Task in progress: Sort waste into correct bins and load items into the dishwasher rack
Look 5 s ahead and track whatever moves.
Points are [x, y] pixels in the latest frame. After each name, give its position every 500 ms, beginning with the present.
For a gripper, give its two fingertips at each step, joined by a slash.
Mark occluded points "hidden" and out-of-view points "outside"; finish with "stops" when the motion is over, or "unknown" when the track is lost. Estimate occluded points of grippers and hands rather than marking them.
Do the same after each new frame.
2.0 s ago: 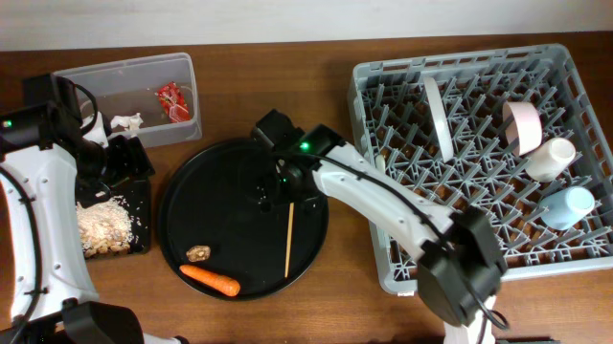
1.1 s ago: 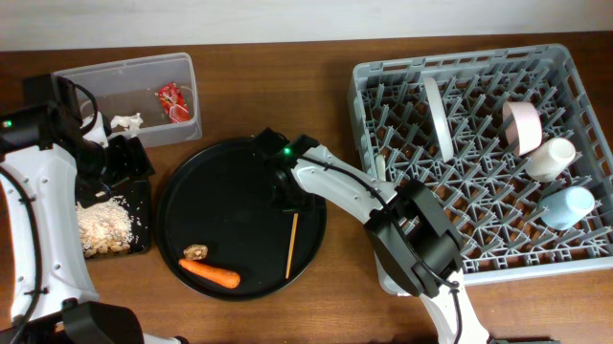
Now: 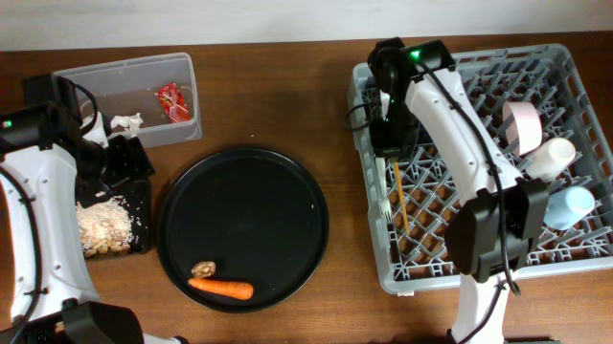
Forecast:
wooden chopstick: [397, 175] [394, 188] [391, 200] [390, 205] stops
orange carrot: [223, 289] [223, 289] [223, 289] [223, 289] [223, 289] [225, 284] [227, 277] [227, 275] [228, 254] [191, 222] [115, 217]
brown food scrap: [203, 269] [203, 269] [203, 269] [203, 269] [203, 269] hidden hidden hidden hidden hidden [221, 237]
robot's left gripper: [116, 193]/[154, 171] [116, 193]/[154, 171] [121, 192]/[159, 171] [198, 233]/[237, 216] [212, 286]/[245, 252] [222, 302]/[247, 264] [224, 284]/[236, 267] [224, 281]/[234, 265] [227, 264]/[234, 254] [199, 211]/[207, 203] [104, 213]/[111, 204]
robot's right gripper: [395, 161]/[395, 161] [389, 168]/[399, 167] [464, 153]/[507, 161] [467, 215]/[516, 233] [460, 221]/[508, 239] stops

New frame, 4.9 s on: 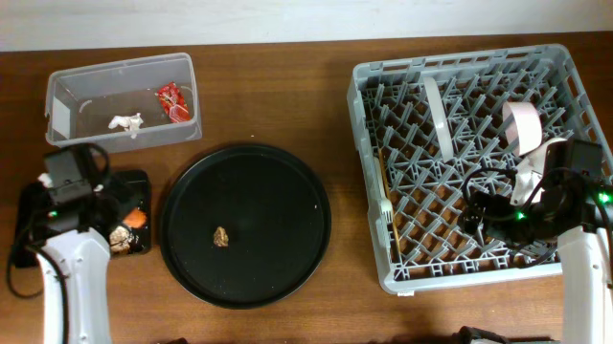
orange carrot: [119, 211] [100, 238] stops
brown food scrap: [221, 237] [221, 237] [221, 237] [221, 237] [221, 237] [221, 238] [208, 227] hidden hidden hidden [97, 223]
robot's left gripper: [113, 210]/[121, 201] [100, 239]/[105, 230] [95, 249]/[106, 229] [96, 217]/[113, 190] [199, 215]/[226, 201] [209, 244]/[229, 236] [215, 243]/[222, 240] [129, 202]/[135, 196] [77, 228]/[82, 222] [76, 243]/[92, 222] [91, 200]/[110, 176]

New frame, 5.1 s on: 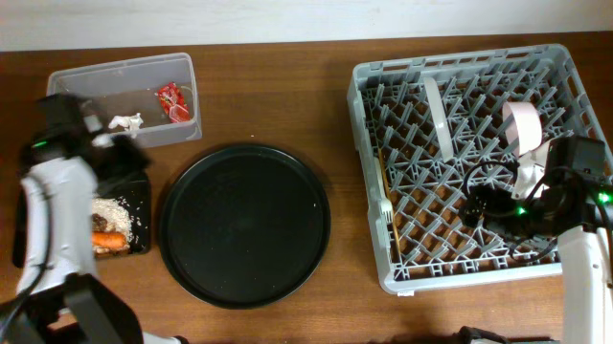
robot's left gripper: [120, 183]/[143, 162] [181, 227]/[219, 218] [161, 239]/[213, 231] [156, 238]/[209, 231] [156, 238]/[209, 232] [157, 239]/[209, 233] [157, 239]/[209, 233] [157, 239]/[209, 233] [156, 240]/[209, 233] [160, 222]/[211, 220] [161, 217]/[213, 219]
robot's right gripper: [460, 214]/[508, 232] [419, 213]/[464, 221] [440, 218]/[491, 222] [445, 224]/[497, 228] [442, 220]/[496, 217] [427, 208]/[479, 199] [421, 213]/[471, 205] stops

